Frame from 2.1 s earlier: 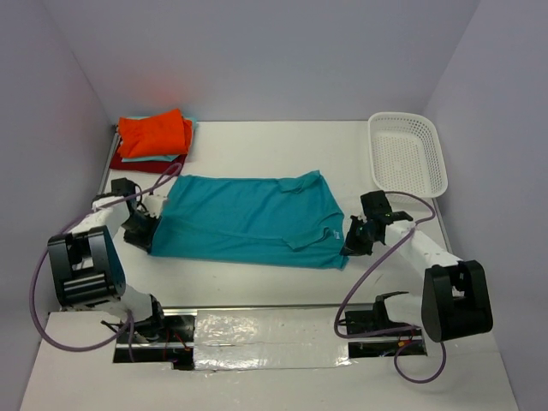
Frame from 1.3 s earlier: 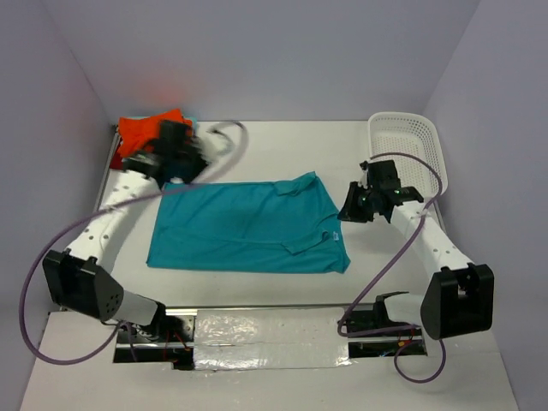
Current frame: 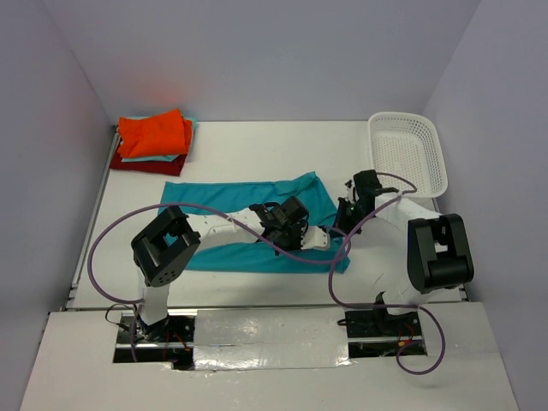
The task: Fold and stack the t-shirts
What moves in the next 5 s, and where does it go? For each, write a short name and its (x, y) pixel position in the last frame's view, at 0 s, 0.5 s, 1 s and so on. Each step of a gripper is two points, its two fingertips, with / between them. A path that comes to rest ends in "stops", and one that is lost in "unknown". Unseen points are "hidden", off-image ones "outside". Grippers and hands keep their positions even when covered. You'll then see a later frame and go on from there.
teal t-shirt: (247, 226) (247, 227) (247, 227) (247, 227) (247, 228) (247, 229) (247, 231) stops
robot's left gripper: (291, 251)/(291, 251) (285, 236)/(284, 259) (202, 170)/(202, 170) (158, 184)/(171, 184) (160, 182)/(175, 183) (171, 182)/(171, 182) (162, 185)/(162, 185) (162, 219)/(162, 219) (148, 202)/(165, 220) (267, 220)/(267, 221) (283, 228)/(285, 239)
robot's right gripper: (330, 236)/(330, 236) (328, 232)/(340, 236) (321, 171)/(331, 174) (304, 167)/(317, 173) (304, 169)/(317, 174) (308, 179)/(308, 179) (318, 196)/(318, 196) (320, 234)/(320, 234) (317, 237)/(317, 237) (314, 226)/(314, 226) (311, 213)/(311, 213)

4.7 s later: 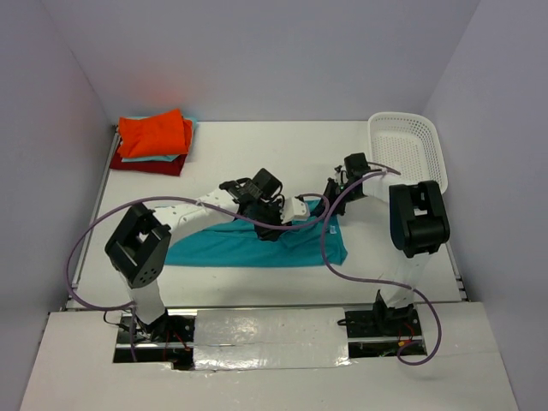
robot's left gripper: (275, 230)/(277, 240) (284, 229)/(286, 240) (278, 228)/(280, 233) (280, 231)/(280, 231) (275, 238)/(274, 251) (258, 207)/(261, 221) (233, 212)/(240, 223) (152, 179)/(173, 186) (147, 203)/(166, 206) (162, 211)/(162, 211) (160, 213)/(160, 213)
robot's right gripper: (312, 215)/(312, 215) (311, 214)/(311, 214) (315, 214)/(315, 214) (320, 221)/(320, 221) (321, 232)/(327, 235) (310, 222)/(310, 222) (307, 256)/(307, 256) (327, 204)/(331, 206) (322, 216)/(329, 219) (326, 216)/(326, 216) (326, 224)/(332, 227)

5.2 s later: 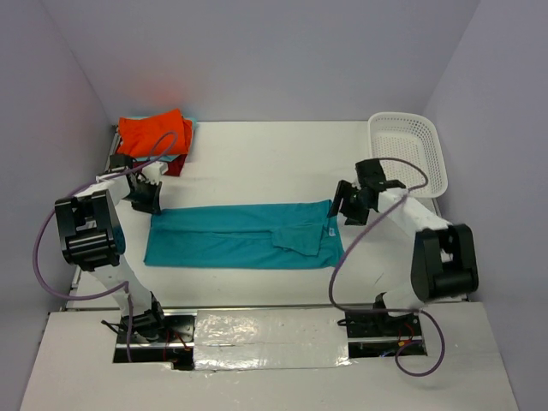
teal t-shirt: (245, 236) (242, 238) (233, 216) (235, 199) (234, 199) (233, 199) (242, 205) (258, 214) (259, 215) (260, 216) (262, 219)
robot's left gripper: (160, 213)/(160, 213) (158, 218)/(158, 218) (134, 225)/(157, 229) (128, 215)/(152, 219) (109, 209)/(139, 212) (106, 205)/(137, 209) (133, 185)/(149, 187) (215, 214)/(212, 239) (225, 262)/(208, 282) (231, 281)/(224, 287) (228, 288)/(228, 288)
robot's right gripper: (329, 216)/(345, 222) (328, 254)/(333, 256) (311, 183)/(312, 183) (300, 139)/(321, 147) (237, 258)/(254, 263) (204, 264)/(213, 272) (236, 276)/(236, 276) (281, 286)/(281, 286) (283, 287)/(290, 289) (279, 289)/(285, 291) (291, 295)/(291, 295)

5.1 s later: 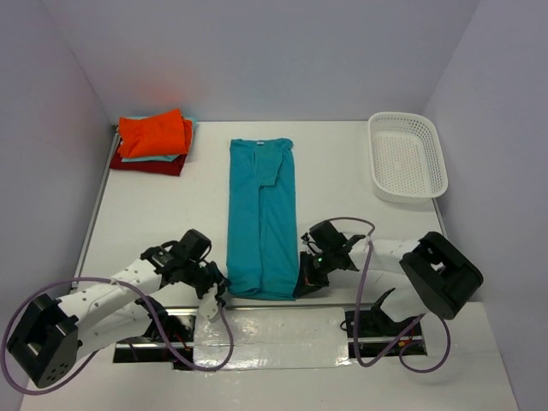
teal t-shirt: (262, 219) (264, 191) (267, 184) (266, 180) (264, 176) (264, 176) (264, 175) (264, 175) (264, 175) (268, 178) (263, 226)
robot's left gripper: (229, 284)/(229, 284) (235, 209)/(235, 209) (235, 187)/(235, 187) (227, 178)/(233, 186) (218, 164)/(227, 170) (211, 164)/(220, 169) (224, 175)/(233, 181) (235, 197)/(239, 211) (232, 208)/(235, 223) (233, 213)/(233, 213) (219, 247)/(219, 247)
robot's right gripper: (294, 294)/(294, 294) (293, 216)/(293, 216) (294, 186)/(294, 186) (302, 170)/(309, 173) (260, 188)/(260, 188) (264, 189)/(264, 189) (266, 159)/(266, 159) (290, 168)/(302, 169) (289, 215)/(300, 218) (295, 218)/(295, 218) (295, 264)/(295, 264)

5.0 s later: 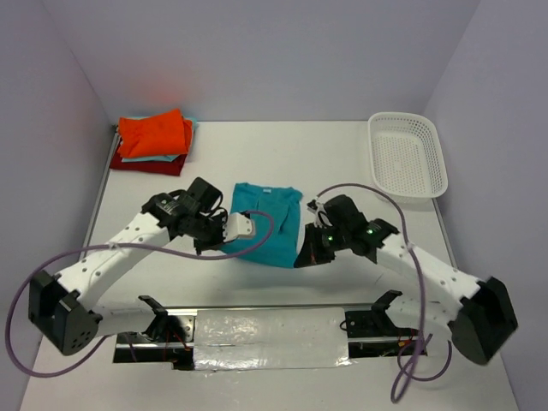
teal t-shirt: (263, 225) (262, 238) (260, 228) (259, 218) (257, 215) (255, 210) (255, 206) (255, 206) (256, 207) (251, 202) (225, 176)
robot's left gripper: (219, 247)/(219, 247) (222, 222)/(222, 222) (229, 197)/(230, 199) (201, 158)/(208, 161) (243, 192)/(244, 193) (225, 176)/(230, 178) (199, 180)/(220, 182) (217, 199)/(237, 200) (231, 207)/(239, 205) (238, 209)/(238, 209) (209, 160)/(209, 160)
robot's right gripper: (296, 264)/(296, 264) (302, 233)/(302, 233) (299, 205)/(300, 205) (298, 162)/(302, 163) (283, 196)/(283, 196) (280, 190)/(280, 190) (285, 173)/(298, 177) (281, 210)/(293, 214) (275, 209)/(285, 214) (275, 208)/(286, 213) (300, 201)/(314, 206)

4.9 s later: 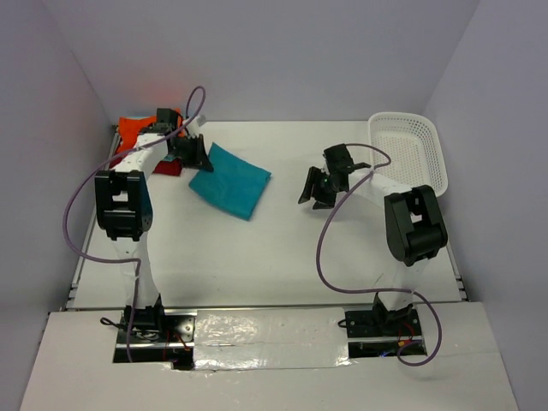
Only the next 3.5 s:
teal t-shirt: (230, 182) (209, 161) (194, 139) (172, 121) (155, 121) (154, 128) stops
robot's left gripper: (213, 171)/(213, 171) (193, 147)/(193, 147) (186, 124)/(186, 124) (144, 105)/(144, 105) (138, 123)/(138, 123) (104, 139)/(118, 136) (103, 154)/(118, 154) (120, 269)/(136, 272)
robot's right gripper: (299, 202)/(313, 207) (302, 198)/(316, 202) (306, 201)/(320, 205) (308, 208)/(322, 211) (307, 204)/(321, 207) (306, 204)/(320, 207) (311, 210)/(326, 213) (323, 236)/(338, 238)

